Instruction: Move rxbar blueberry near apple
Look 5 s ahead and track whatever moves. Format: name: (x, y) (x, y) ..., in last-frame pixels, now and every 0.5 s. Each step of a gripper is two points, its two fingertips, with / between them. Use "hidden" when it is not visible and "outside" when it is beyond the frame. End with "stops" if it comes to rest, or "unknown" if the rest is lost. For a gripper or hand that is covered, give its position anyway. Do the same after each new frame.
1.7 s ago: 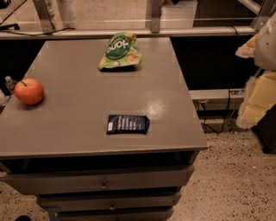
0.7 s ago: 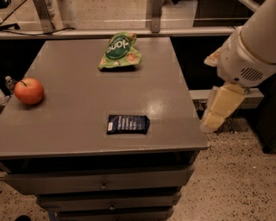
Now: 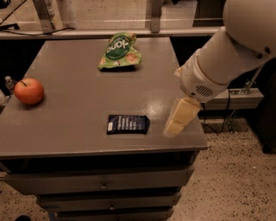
dark blue rxbar blueberry bar: (128, 124) (128, 124) (128, 124) (128, 124) (128, 124) (128, 124) (129, 122) (129, 122) (125, 118) (122, 113) (121, 110)
robot gripper with yellowish fingers: (168, 135)/(176, 73) (153, 133)/(167, 78) (143, 135)/(160, 84) (135, 139)/(152, 91) (130, 135)/(144, 101) (129, 130)/(138, 109) (129, 128)/(135, 113) (129, 128)/(135, 114) (125, 122)/(131, 110) (121, 110)/(125, 101) (120, 94)/(123, 88)

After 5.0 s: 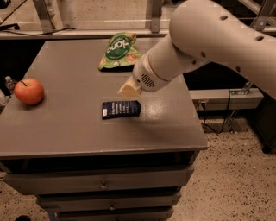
dark blue rxbar blueberry bar: (121, 110) (121, 110) (121, 110) (121, 110) (121, 110) (121, 110) (121, 110) (122, 107) (116, 103) (105, 98) (92, 92)
robot gripper with yellowish fingers: (120, 94)/(123, 88) (125, 98)/(128, 92) (121, 106)/(129, 93) (115, 115)/(129, 89) (109, 123)/(132, 81) (111, 120)/(127, 88) (112, 117)/(122, 95) (113, 113)/(119, 98) (107, 107)/(113, 95) (97, 102)/(103, 90) (83, 95)/(90, 82)

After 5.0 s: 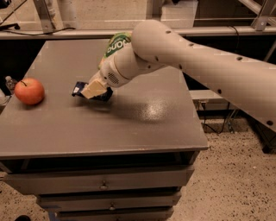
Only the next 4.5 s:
dark blue rxbar blueberry bar: (92, 92) (81, 92) (73, 96) (67, 100) (63, 101) (61, 101) stops
robot gripper with yellowish fingers: (83, 95)/(90, 82) (72, 96)/(79, 83) (64, 98)/(71, 86) (57, 102)/(64, 90) (53, 104)/(60, 92) (52, 104)/(59, 92) (51, 111)/(65, 87) (50, 116)/(72, 79) (66, 105)/(87, 66) (88, 89)/(108, 47)

